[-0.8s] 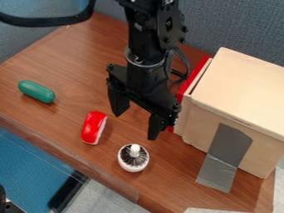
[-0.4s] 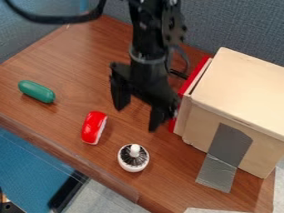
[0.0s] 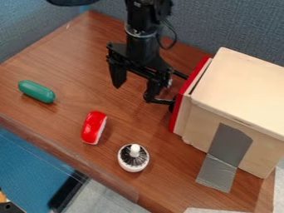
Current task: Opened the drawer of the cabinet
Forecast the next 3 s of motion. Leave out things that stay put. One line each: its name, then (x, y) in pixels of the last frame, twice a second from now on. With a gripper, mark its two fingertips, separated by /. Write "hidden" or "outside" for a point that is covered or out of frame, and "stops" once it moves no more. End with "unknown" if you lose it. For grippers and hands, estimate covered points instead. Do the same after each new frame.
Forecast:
wooden drawer with red front: (225, 107) (225, 107) (225, 107) (221, 106) (202, 99) (186, 93) (179, 90)
black robot gripper: (117, 88)/(149, 101) (126, 88)/(154, 99) (134, 88)/(159, 97) (140, 88)/(159, 94) (129, 84)/(138, 86) (115, 79)/(124, 82) (109, 78)/(117, 80)

